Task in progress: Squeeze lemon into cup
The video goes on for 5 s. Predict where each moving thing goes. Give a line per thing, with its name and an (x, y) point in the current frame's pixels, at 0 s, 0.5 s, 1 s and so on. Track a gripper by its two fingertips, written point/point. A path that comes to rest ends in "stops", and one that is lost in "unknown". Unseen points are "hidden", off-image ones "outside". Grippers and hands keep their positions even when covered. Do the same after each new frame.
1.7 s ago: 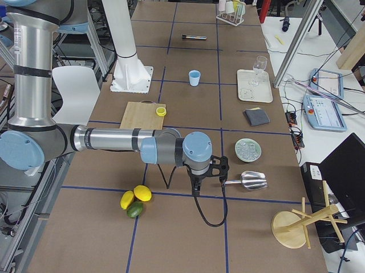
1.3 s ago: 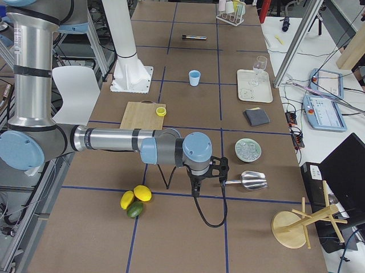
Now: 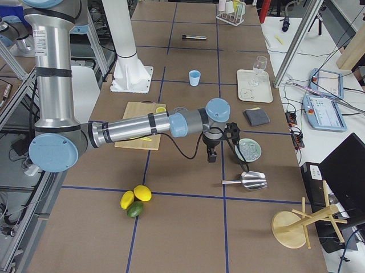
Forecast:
lemon slice: (161, 110) (161, 110) (161, 110) (161, 110) (161, 110) (161, 110) (161, 110) (161, 110) (162, 110) (162, 110) (169, 113)
robot's right gripper: (207, 133)/(209, 149) (195, 112)/(194, 127) (179, 101)/(177, 114) (167, 102)/(165, 113) (161, 104)/(160, 115) (160, 107)/(158, 118) (159, 107)/(158, 118) (159, 106)/(158, 117) (160, 106)/(158, 117) (160, 109)/(159, 116) (161, 109)/(160, 115)

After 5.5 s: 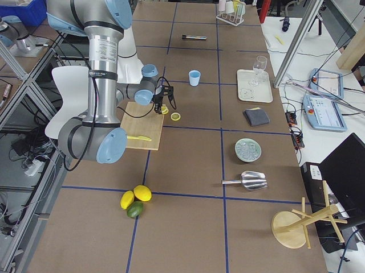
lemon slice: (164, 109) (167, 98) (170, 87) (184, 72) (191, 68) (195, 68) hidden hidden hidden hidden hidden
robot's left gripper: outside outside outside outside outside outside outside outside/(211, 0) (211, 3)/(209, 8) (207, 4)/(206, 9) (203, 18)/(202, 24)
robot's right gripper: (161, 109)/(161, 114) (162, 106)/(161, 111) (166, 92)/(165, 97) (182, 72)/(181, 76) (192, 70)/(191, 74) (194, 69)/(193, 73) (195, 68)/(194, 73) (196, 65)/(194, 73) (203, 68)/(202, 77) (210, 79)/(211, 90) (215, 96)/(218, 110)

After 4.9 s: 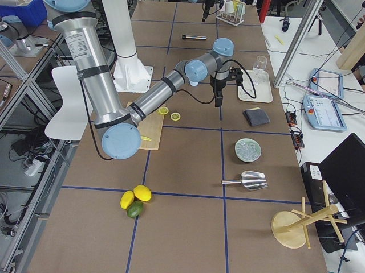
steel muddler with black tip: (194, 38) (194, 38) (194, 38) (194, 38) (196, 34) (199, 31) (203, 26) (208, 21) (213, 15) (213, 22) (209, 34)
robot's left gripper: (204, 14)/(203, 20) (202, 26)/(201, 32) (200, 31)/(200, 37) (199, 34)/(199, 38) (199, 36)/(199, 38) (201, 32)/(200, 34) (214, 18)/(213, 20) (221, 13)/(220, 15) (220, 7)/(219, 8) (215, 14)/(213, 15) (210, 32)/(208, 33)
robot's right gripper: (214, 92)/(216, 105) (215, 107)/(218, 123) (211, 116)/(214, 133) (212, 118)/(215, 134) (213, 117)/(216, 134) (213, 118)/(216, 134) (215, 126)/(218, 143) (210, 152)/(214, 169) (199, 167)/(202, 187) (194, 175)/(196, 195) (193, 175)/(195, 195)

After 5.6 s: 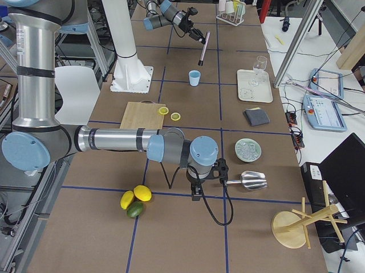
steel muddler with black tip: (204, 49) (200, 56) (198, 61) (198, 63) (198, 65) (204, 52) (207, 41) (209, 31) (208, 28) (202, 31) (197, 35)
robot's left gripper: (204, 46)/(202, 47) (201, 51)/(200, 52) (201, 54)/(200, 56) (200, 60)/(199, 61) (200, 59)/(199, 60) (205, 45)/(204, 46) (213, 39)/(211, 40) (215, 27)/(214, 28) (210, 22)/(209, 24) (199, 24)/(199, 26) (198, 31)/(198, 33)
robot's right gripper: (192, 174)/(193, 195) (191, 175)/(192, 196) (190, 175)/(191, 196) (191, 174)/(192, 195) (192, 173)/(193, 194) (192, 173)/(193, 194) (192, 173)/(193, 194) (194, 171)/(195, 192) (197, 168)/(198, 189) (198, 165)/(200, 185) (199, 160)/(201, 181)

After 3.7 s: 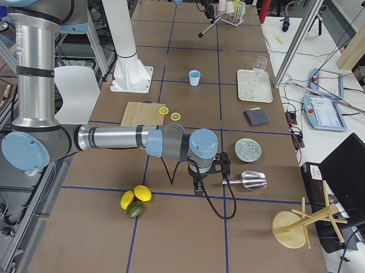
steel muddler with black tip: (210, 26) (205, 30) (200, 33) (195, 36) (195, 39) stops
robot's left gripper: (214, 22)/(213, 24) (205, 23)/(205, 25) (197, 27)/(197, 29) (200, 34)/(200, 36) (201, 35)/(200, 38) (203, 31)/(203, 37) (216, 17)/(215, 23) outside/(218, 5) outside outside outside
robot's right gripper: (195, 170)/(197, 191) (197, 167)/(199, 187) (199, 163)/(200, 184) (200, 159)/(201, 179) (199, 159)/(201, 179) (197, 162)/(198, 183) (197, 165)/(198, 185) (204, 170)/(205, 190) (207, 176)/(208, 196) (208, 174)/(209, 195) (209, 173)/(210, 193)

